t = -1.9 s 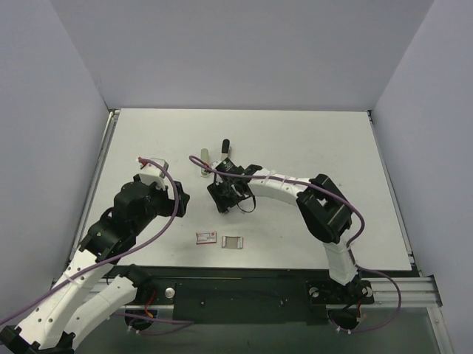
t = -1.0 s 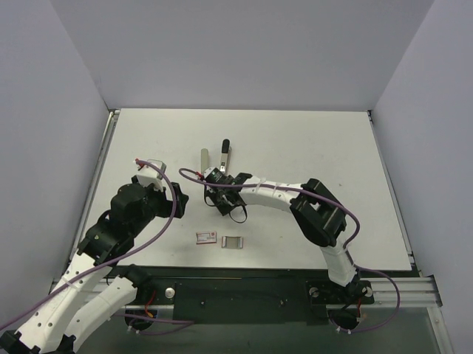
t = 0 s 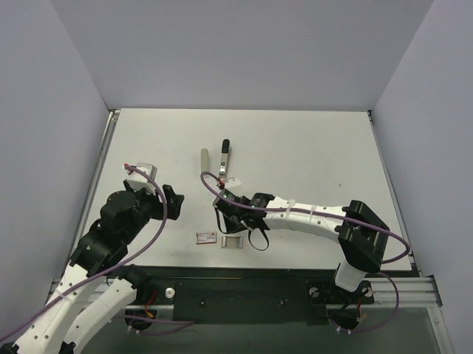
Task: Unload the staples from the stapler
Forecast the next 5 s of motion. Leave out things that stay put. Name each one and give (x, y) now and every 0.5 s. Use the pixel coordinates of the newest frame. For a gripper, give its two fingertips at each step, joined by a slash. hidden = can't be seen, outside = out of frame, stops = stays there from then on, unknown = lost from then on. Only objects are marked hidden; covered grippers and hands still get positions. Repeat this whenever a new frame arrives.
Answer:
robot's right gripper: (229, 227)/(232, 226) (227, 234)/(230, 234) (227, 237)/(230, 237) (229, 240)/(232, 240) (230, 242)/(233, 242) (228, 242)/(232, 242) (229, 240)/(234, 240) (229, 244)/(231, 244) (229, 247)/(231, 247) stops

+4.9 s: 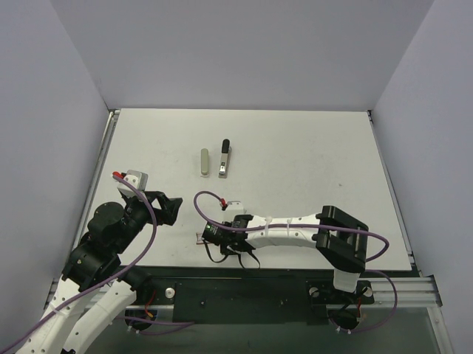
robot's right gripper: (230, 249)/(231, 249) (231, 248)/(233, 248) (229, 241)/(231, 241) (232, 236)/(233, 236) (235, 237)/(236, 237) (235, 239)/(237, 239) stops

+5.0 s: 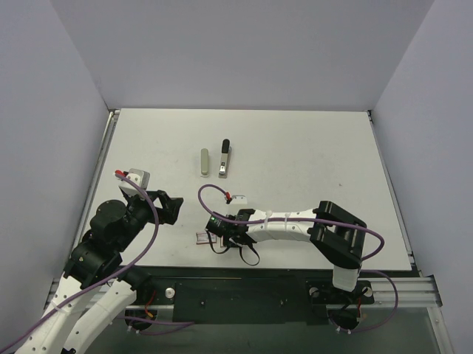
robot's right gripper: (233, 241)/(234, 241) (234, 226)/(237, 226) (246, 203)/(257, 205) (242, 209)/(253, 213) (240, 210)/(250, 213) (241, 211)/(246, 213) (241, 211)/(244, 211) (237, 214)/(240, 214) (234, 227)/(237, 227) (229, 236)/(232, 236) (231, 239)/(234, 239)

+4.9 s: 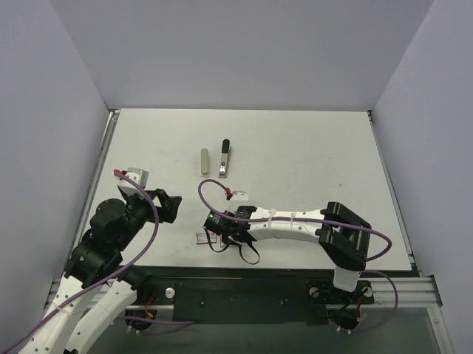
robot's left gripper: (157, 191)/(180, 196) (157, 191)/(180, 196) (156, 191)/(180, 196) (156, 191)/(180, 196) (156, 191)/(180, 196) (169, 199)/(180, 200) (179, 217)/(179, 217) (181, 226)/(181, 226) (182, 228)/(182, 228) (186, 232)/(186, 232) (189, 236)/(189, 236)
robot's right gripper: (231, 238)/(234, 238) (232, 241)/(235, 241) (232, 241)/(235, 241) (231, 241)/(235, 241) (229, 239)/(234, 239) (247, 235)/(254, 236) (247, 242)/(253, 243) (240, 243)/(246, 243) (239, 242)/(244, 243) (238, 242)/(242, 242) (237, 241)/(239, 242)

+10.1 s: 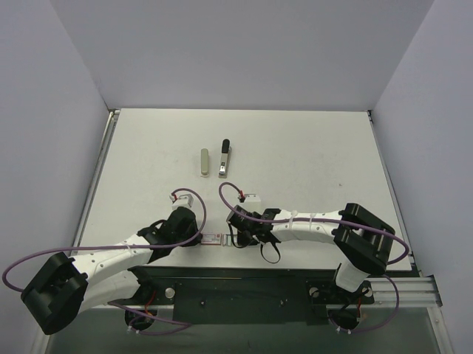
small cardboard staple tray: (232, 240) (231, 240) (228, 240) (225, 240) (224, 240) (226, 240) (225, 240) (223, 241) stops
robot's right gripper: (241, 241)/(243, 241) (240, 240)/(241, 240) (238, 239)/(240, 239) (237, 239)/(238, 239) (233, 239)/(235, 239) (234, 234)/(238, 234) (233, 236)/(246, 237) (227, 237)/(241, 239) (221, 237)/(234, 240) (214, 237)/(227, 239) (224, 232)/(239, 234)

